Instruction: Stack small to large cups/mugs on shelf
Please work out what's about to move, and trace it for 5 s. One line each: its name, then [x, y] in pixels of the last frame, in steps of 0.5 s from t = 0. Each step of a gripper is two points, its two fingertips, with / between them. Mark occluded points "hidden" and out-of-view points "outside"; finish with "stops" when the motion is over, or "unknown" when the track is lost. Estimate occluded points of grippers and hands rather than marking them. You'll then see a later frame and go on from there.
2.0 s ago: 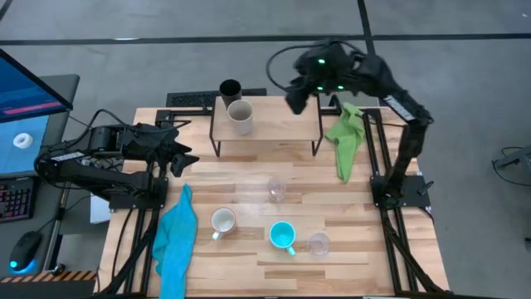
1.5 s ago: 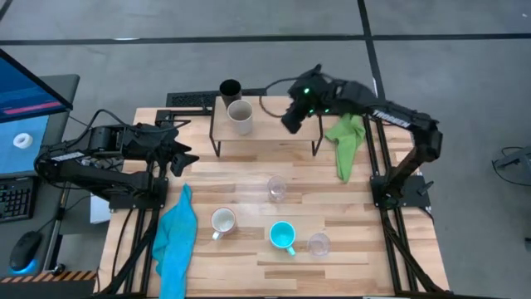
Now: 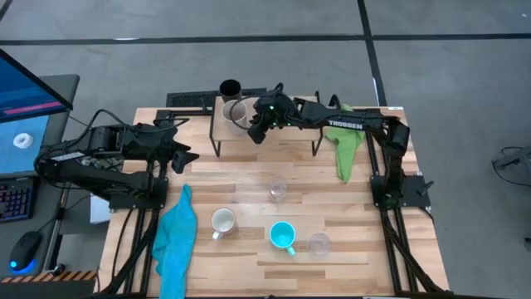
white patterned mug: [223, 222] [223, 222] [223, 222] [223, 222] [223, 222] [223, 222] [223, 222] [223, 222] [228, 221] [230, 215] [234, 194]
robot's right gripper: [250, 122]/[253, 118] [247, 124]/[250, 119] [244, 124]/[247, 120] [272, 130]/[275, 125] [264, 178]/[264, 171] [234, 201]/[234, 189] [223, 208]/[225, 195] [225, 214]/[228, 201] [230, 213]/[231, 206] [232, 208]/[232, 206] [235, 189]/[235, 188]

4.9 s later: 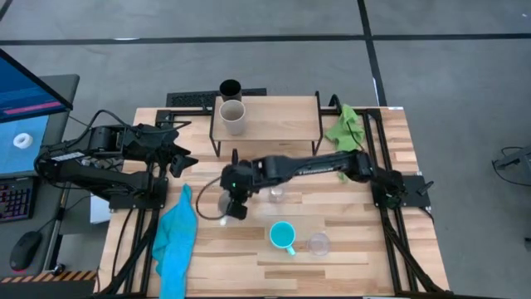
white patterned mug: [230, 205] [251, 149] [267, 101] [265, 100] stops
robot's right gripper: [230, 195]/[230, 194] [262, 140]/[263, 139] [275, 94]/[276, 93] [272, 93]/[273, 92] [272, 91]/[273, 90] [272, 91]/[274, 90] [270, 91]/[274, 88] [267, 91]/[273, 86] [270, 81]/[279, 75] [313, 91]/[321, 82] [308, 176]/[313, 162]

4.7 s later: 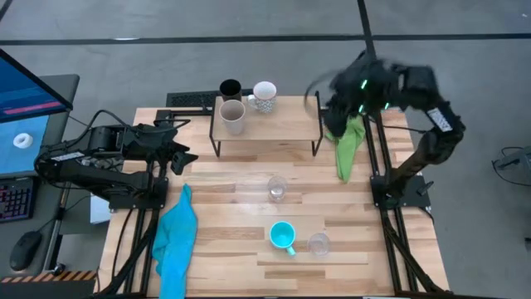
turquoise mug: [282, 236] hidden hidden [282, 236] [282, 236] [281, 234] [285, 228] [280, 202] [250, 179] [226, 173] [236, 166]
robot's left gripper: [190, 149]/[198, 157] [191, 150]/[198, 159] [191, 152]/[197, 161] [190, 152]/[196, 162] [190, 152]/[196, 162] [190, 152]/[196, 162] [190, 152]/[196, 162] [190, 153]/[196, 161] [190, 152]/[196, 161] [190, 152]/[196, 161] [204, 147]/[210, 157]
robot's right gripper: [317, 117]/[324, 106] [298, 214]/[301, 199] [284, 246]/[284, 232] [282, 256]/[281, 242] [278, 254]/[278, 241] [278, 246]/[278, 246] [281, 241]/[281, 240] [281, 213]/[281, 213] [253, 189]/[253, 189] [237, 183]/[237, 182] [254, 176]/[254, 175]

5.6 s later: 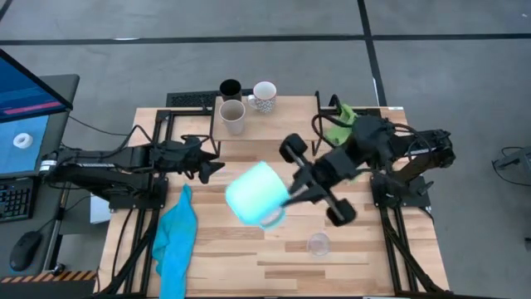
turquoise mug: [257, 194] [250, 167] [256, 145] [265, 125] [265, 125] [265, 125] stops
robot's left gripper: [219, 156]/[225, 163] [222, 153]/[227, 159] [220, 147]/[227, 153] [224, 146]/[229, 152] [224, 153]/[229, 157] [225, 157]/[230, 161] stops
robot's right gripper: [283, 204]/[282, 203] [271, 180]/[271, 179] [270, 163]/[269, 163] [270, 135]/[270, 135] [267, 137]/[267, 137] [263, 134]/[263, 134] [265, 133]/[265, 132] [264, 133]/[264, 130] stops

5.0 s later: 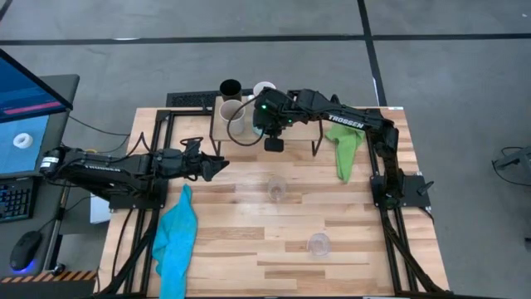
robot's left gripper: [225, 158]/[230, 162] [225, 159]/[230, 163] [225, 159]/[230, 163] [225, 159]/[230, 163] [225, 160]/[230, 164] [226, 161]/[230, 166] [226, 165]/[230, 169] stops
robot's right gripper: [263, 130]/[264, 126] [261, 128]/[261, 125] [261, 129]/[261, 122] [256, 127]/[257, 115] [289, 129]/[290, 115] [306, 168]/[306, 154] [284, 183]/[285, 171] [273, 198]/[274, 187] stops

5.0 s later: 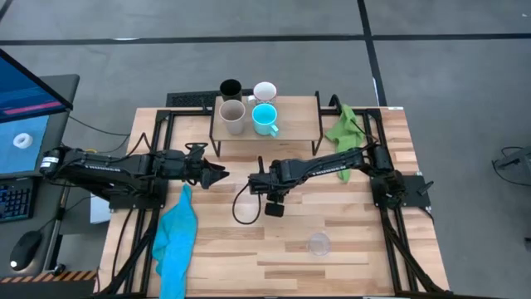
clear plastic cup: hidden hidden hidden [281, 161] [292, 139] [302, 116] [303, 104] [300, 101] stops
robot's right gripper: [273, 195]/[274, 189] [273, 193]/[273, 193] [274, 187]/[274, 187] [287, 168]/[287, 168] [320, 168]/[319, 167] [313, 131]/[314, 130] [306, 109]/[306, 109] [301, 106]/[301, 105] [299, 108]/[299, 108] [297, 111]/[298, 109] [297, 112]/[299, 107]

